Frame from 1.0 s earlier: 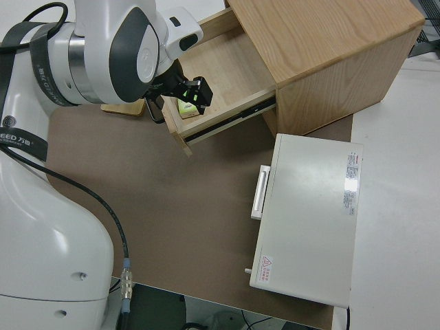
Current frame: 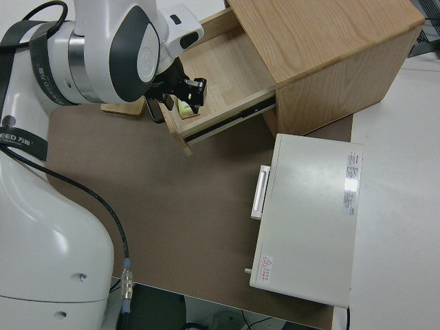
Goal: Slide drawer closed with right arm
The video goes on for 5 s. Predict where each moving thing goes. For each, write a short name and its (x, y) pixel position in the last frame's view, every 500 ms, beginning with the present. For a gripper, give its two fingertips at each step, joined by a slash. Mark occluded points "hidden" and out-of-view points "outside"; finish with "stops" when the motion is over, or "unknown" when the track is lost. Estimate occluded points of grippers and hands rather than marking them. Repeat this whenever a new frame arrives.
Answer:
wooden drawer with black handle: (208, 80) (208, 80) (208, 80) (208, 80) (208, 80) (208, 80) (208, 80) (208, 80) (209, 79) (214, 77) (229, 71)
small green carton: (188, 102) (188, 102) (188, 102) (188, 102) (188, 102) (188, 102) (188, 102) (188, 102) (189, 101) (194, 99) (211, 91)
black robot gripper: (170, 109)/(196, 112) (168, 108)/(186, 110) (167, 107)/(176, 108) (158, 107)/(161, 107) (135, 108)/(139, 108) (119, 110)/(123, 109) (110, 113)/(115, 111) (120, 118)/(126, 116) (134, 119)/(140, 118) (152, 115)/(158, 114) (169, 108)/(174, 106)

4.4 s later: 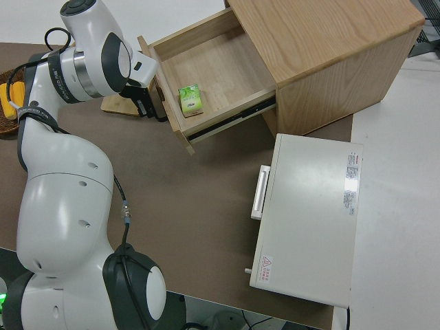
wooden drawer with black handle: (211, 78) (226, 72) (242, 66) (257, 59) (270, 53) (283, 47) (287, 45) stops
small green carton: (190, 100) (208, 92) (225, 84) (241, 77) hidden hidden hidden hidden hidden hidden hidden
black robot gripper: (149, 117)/(155, 115) (165, 109)/(171, 107) (182, 101)/(187, 99) (198, 94)/(204, 91) (215, 92)/(221, 89) (232, 89)/(238, 87) (222, 87)/(228, 85) (198, 86)/(204, 83) (175, 84)/(180, 81) (149, 89)/(153, 88) (161, 97)/(165, 97)

